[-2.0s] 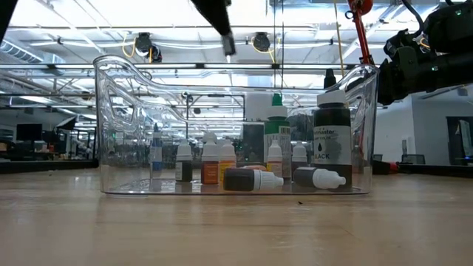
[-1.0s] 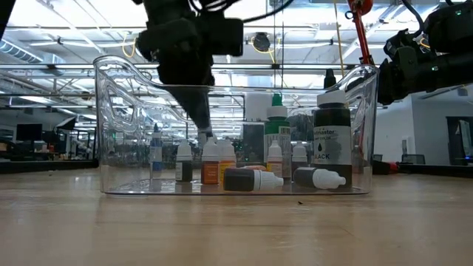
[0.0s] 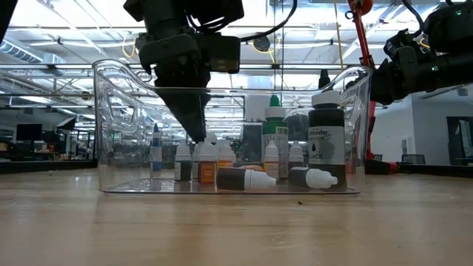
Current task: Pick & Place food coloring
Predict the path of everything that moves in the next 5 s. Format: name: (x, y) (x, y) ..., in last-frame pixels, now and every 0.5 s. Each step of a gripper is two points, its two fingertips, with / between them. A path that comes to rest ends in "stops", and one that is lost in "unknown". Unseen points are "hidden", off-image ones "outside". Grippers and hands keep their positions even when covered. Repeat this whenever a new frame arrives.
small orange dropper bottle: hidden hidden hidden hidden hidden hidden hidden hidden (202, 100) (163, 75) (163, 111)
robot's left gripper: (206, 144)/(204, 143) (218, 94)/(216, 91) (217, 114)/(223, 109) (217, 147)/(229, 142) (215, 161)/(225, 162) (216, 163)/(224, 164) (215, 174)/(221, 175) (219, 174)/(220, 175) (213, 129)/(213, 129) (171, 79)/(169, 77) (168, 125)/(167, 123)

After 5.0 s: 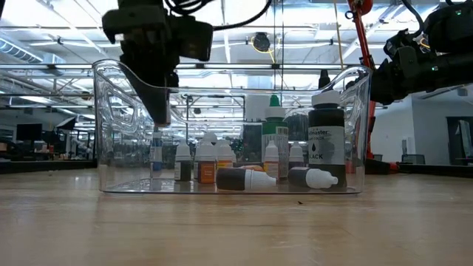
small orange dropper bottle: (163, 111) (170, 152) (168, 157) (167, 161) stops
robot's left gripper: (168, 125)/(167, 123) (174, 156)/(173, 155) (176, 155)/(173, 151) (178, 133)/(175, 126) (227, 87)/(229, 83) (227, 152)/(229, 155) (228, 152)/(227, 155) (238, 152)/(236, 155) (240, 154)/(239, 156) (237, 165)/(236, 168) (234, 166)/(232, 168)

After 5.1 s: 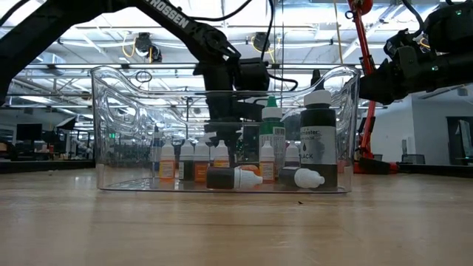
small dark dropper bottle: hidden hidden (217, 87) (215, 96) (226, 115) (228, 133) (228, 163) stops
robot's left gripper: (234, 166)/(233, 168) (233, 166)/(232, 167) (218, 95)/(215, 94) (209, 101)/(202, 100) (233, 112)/(227, 110) (234, 145)/(229, 145) (239, 147)/(226, 148) (206, 51)/(198, 43) (158, 87)/(167, 85) (153, 125)/(168, 124) (152, 148)/(166, 149)

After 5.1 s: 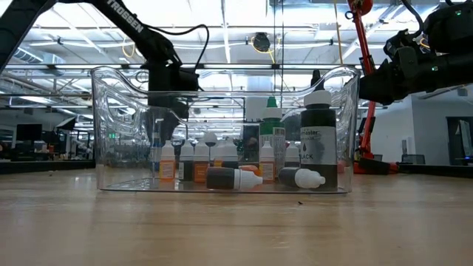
blue food coloring bottle: (156, 149) (156, 148) (157, 145) (158, 82) (155, 79) (158, 102) (160, 119) (161, 137) stops
robot's left gripper: (152, 148)/(165, 149) (149, 147)/(159, 149) (151, 148)/(156, 149) (159, 79)/(159, 76) (160, 64)/(156, 57) (166, 106)/(162, 105) (162, 131)/(159, 131) (166, 122)/(161, 119) (82, 59)/(48, 20) outside outside

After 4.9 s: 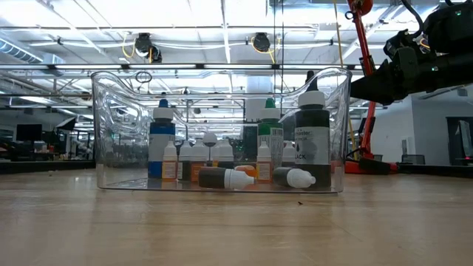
violet food coloring bottle: hidden hidden hidden hidden hidden (180, 9) (165, 63) (151, 119) (149, 132) stops
robot's left gripper: outside outside outside outside outside outside (187, 37)/(177, 31) (164, 114)/(149, 113) (168, 122)/(147, 118) (154, 63)/(114, 41) outside

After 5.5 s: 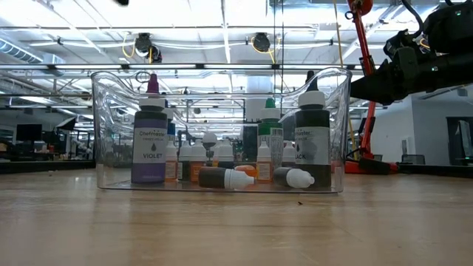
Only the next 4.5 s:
robot's left gripper: outside (134, 6)/outside (132, 38)/(107, 10) (135, 40)/(117, 13) (133, 43)/(115, 18) (135, 77)/(123, 60) stops
robot's right gripper: (345, 88)/(344, 93) (345, 88)/(344, 93) (345, 88)/(344, 93) (345, 88)/(344, 93) (345, 88)/(344, 93) (345, 88)/(344, 93) (345, 88)/(344, 93) (348, 88)/(346, 95) (351, 96)/(348, 103) (351, 98)/(349, 104)

